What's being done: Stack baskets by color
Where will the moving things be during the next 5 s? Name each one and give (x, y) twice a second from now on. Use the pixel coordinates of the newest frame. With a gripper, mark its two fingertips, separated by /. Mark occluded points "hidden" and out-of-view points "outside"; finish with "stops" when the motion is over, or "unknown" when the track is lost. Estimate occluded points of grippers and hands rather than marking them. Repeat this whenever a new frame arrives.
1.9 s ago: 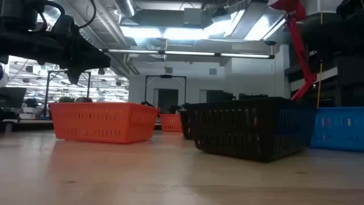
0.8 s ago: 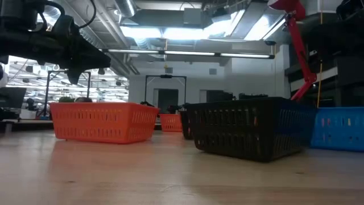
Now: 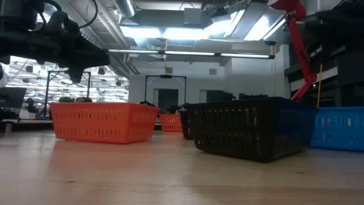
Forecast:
black slotted basket: (250, 129) (250, 129) (250, 129) (250, 129) (250, 129) (250, 129) (245, 128) (236, 128) (226, 127) stops
blue slotted basket: (340, 129) (340, 129) (340, 129) (340, 129) (340, 129) (340, 129) (318, 111) (280, 82) (243, 54) (236, 82) (239, 103)
robot's left gripper: (111, 60)/(110, 56) (112, 49)/(111, 46) (112, 49)/(111, 46) (112, 50)/(111, 47) (112, 50)/(111, 48) (112, 50)/(111, 48) (112, 51)/(111, 48) (111, 55)/(111, 52) stops
robot's right gripper: (321, 13)/(310, 22) outside (323, 47)/(320, 52) (337, 77)/(334, 80) (333, 107)/(330, 107) (332, 122)/(330, 120) (335, 131)/(334, 130) (295, 56)/(295, 56) (240, 46)/(240, 46) (232, 78)/(232, 78) (236, 98)/(236, 98)

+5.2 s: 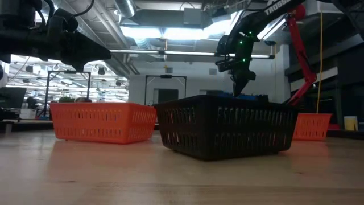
orange slotted basket: (305, 126) (305, 126) (305, 126) (305, 126) (305, 126) (305, 126) (305, 126) (305, 126) (306, 124) (289, 103) (206, 55)
robot's right gripper: (237, 99)/(237, 98) (236, 98)/(236, 97) (262, 92)/(261, 94) (304, 100)/(303, 101) (268, 68)/(268, 69) (260, 76)/(257, 79) (270, 102)/(267, 102) (273, 117)/(271, 116) (278, 131)/(276, 130) (281, 101)/(281, 101) (196, 32)/(196, 32)

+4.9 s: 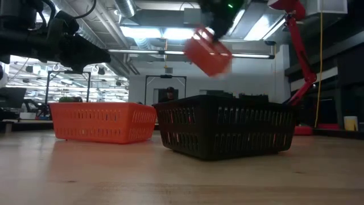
orange slotted basket: (208, 52) (198, 68) (188, 83) (185, 94) (184, 102) hidden hidden hidden hidden hidden hidden
blue slotted basket: hidden hidden hidden hidden hidden hidden hidden hidden hidden (139, 124) (151, 124)
robot's left gripper: (111, 58)/(110, 56) (111, 58)/(111, 56) (111, 58)/(110, 56) (111, 58)/(110, 56) (111, 58)/(110, 56) (111, 58)/(110, 56) (111, 59)/(110, 56) (114, 51)/(114, 48) (124, 72)/(125, 71) (99, 111)/(99, 113) (119, 112)/(120, 113)
robot's right gripper: (210, 45)/(210, 45) (176, 52)/(176, 52) (189, 84)/(189, 84) (191, 87)/(191, 87) (193, 93)/(194, 92) (199, 93)/(200, 94) (208, 83)/(208, 87) (286, 65)/(283, 71) (300, 62)/(296, 68) (327, 78)/(319, 83) (330, 76)/(322, 82)

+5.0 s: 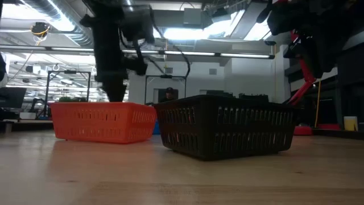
blue slotted basket: (151, 124) hidden hidden hidden hidden hidden hidden (235, 110) hidden hidden hidden
robot's left gripper: (119, 112)/(120, 113) (157, 106)/(159, 108) (217, 100)/(220, 100) (202, 105)/(204, 107) (248, 105)/(252, 105) (171, 83)/(171, 83) (132, 71)/(132, 71) (110, 90)/(111, 91) (115, 91)/(115, 91) (120, 88)/(120, 89) (114, 82)/(114, 83)
robot's right gripper: (330, 76)/(322, 82) (326, 75)/(318, 81) (325, 75)/(317, 80) (325, 75)/(317, 80) (326, 75)/(319, 80) (283, 81)/(282, 82) (265, 94)/(263, 94) (264, 126)/(262, 125) (287, 113)/(284, 111) (267, 111)/(264, 110) (261, 118)/(258, 117)

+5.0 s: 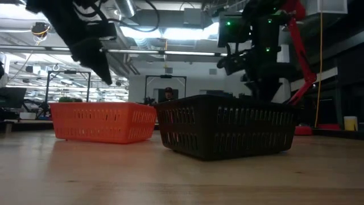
blue slotted basket: hidden hidden (267, 116) (245, 97) (238, 99) (239, 101) (241, 101) (241, 108) (241, 108) hidden hidden
robot's left gripper: (114, 82)/(114, 83) (123, 87)/(124, 87) (126, 85)/(127, 84) stops
robot's right gripper: (261, 118)/(258, 117) (257, 124)/(255, 123) (265, 120)/(265, 120) (245, 82)/(245, 82) (241, 97)/(240, 97) (241, 97)/(240, 97) (244, 98)/(243, 97) (243, 99)/(241, 97) (243, 99)/(242, 97) (246, 109)/(246, 107) (246, 109)/(245, 107)

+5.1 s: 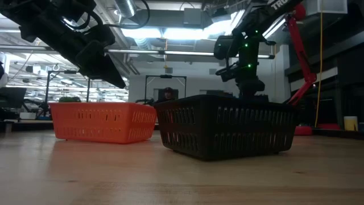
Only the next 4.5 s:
orange slotted basket: (105, 122) (105, 122) (105, 122) (110, 123) (132, 123) (144, 123) (156, 123) (166, 122) stops
robot's left gripper: (126, 85)/(126, 85) (126, 85)/(126, 85) (127, 83)/(126, 82) (125, 95)/(122, 92) (138, 137)/(137, 138) (168, 129)/(169, 130) (189, 97)/(190, 98) (131, 55)/(131, 53) (111, 68)/(111, 65) (110, 78)/(110, 75)
robot's right gripper: (246, 109)/(245, 107) (262, 110)/(263, 107) (290, 104)/(289, 103) (302, 100)/(297, 99) (303, 100)/(298, 98) (305, 100)/(299, 98) (306, 99)/(299, 98) (311, 90)/(304, 89) (262, 88)/(258, 89) (228, 119)/(226, 117)

